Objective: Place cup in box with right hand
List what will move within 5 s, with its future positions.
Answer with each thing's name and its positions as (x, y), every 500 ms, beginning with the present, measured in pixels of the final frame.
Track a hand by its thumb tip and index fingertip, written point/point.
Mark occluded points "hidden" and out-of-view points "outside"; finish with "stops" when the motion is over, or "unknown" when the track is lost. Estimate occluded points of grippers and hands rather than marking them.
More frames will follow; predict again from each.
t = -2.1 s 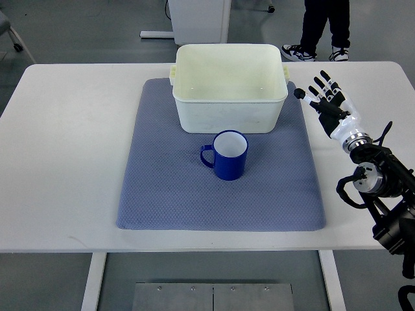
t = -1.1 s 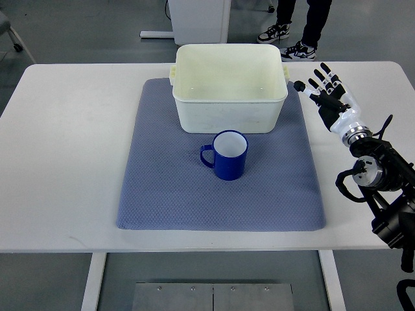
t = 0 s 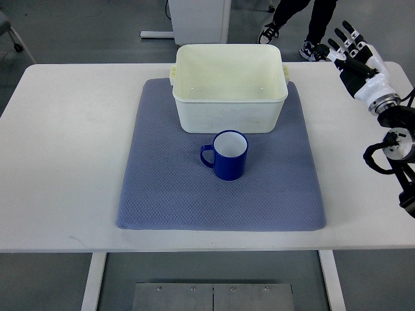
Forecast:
blue mug with white interior: (228, 155) (228, 155) (228, 155) (228, 155) (228, 155) (228, 155) (228, 155) (228, 155) (228, 155) (228, 156) (237, 147)
right robot hand: (318, 48)/(344, 23) (281, 61)/(294, 10) (248, 91)/(249, 26) (233, 131)/(226, 67) (227, 153)/(216, 91) (225, 154)/(218, 96) (222, 156)/(219, 101) (217, 165)/(215, 110) (219, 173)/(218, 120) (219, 171)/(222, 133) (226, 160)/(230, 128)

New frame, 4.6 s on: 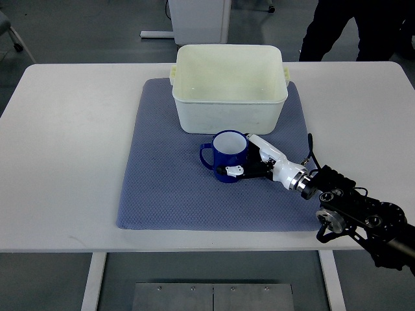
blue mug with white interior: (228, 156) (240, 144) (263, 130) (272, 91) (265, 63) (251, 51) (255, 59) (250, 64) (249, 74) (247, 85) (247, 85)
right robot hand: (219, 170)/(222, 136) (228, 157)/(233, 126) (252, 145)/(256, 110) (260, 108)/(267, 69) (251, 78)/(261, 43) (234, 60)/(246, 33) (237, 67)/(250, 44) (232, 71)/(247, 49) (232, 71)/(251, 36) (231, 71)/(254, 24) (269, 69)/(296, 30)

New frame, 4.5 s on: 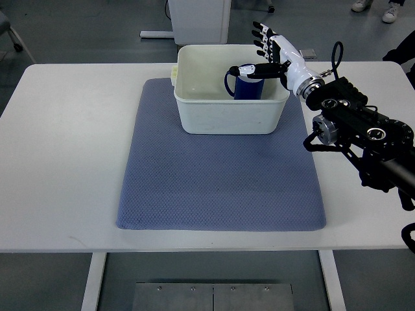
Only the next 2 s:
right robot hand: (231, 71)/(254, 23) (270, 69)/(297, 30) (310, 67)/(339, 37) (324, 78)/(354, 53) (322, 94)/(350, 71)

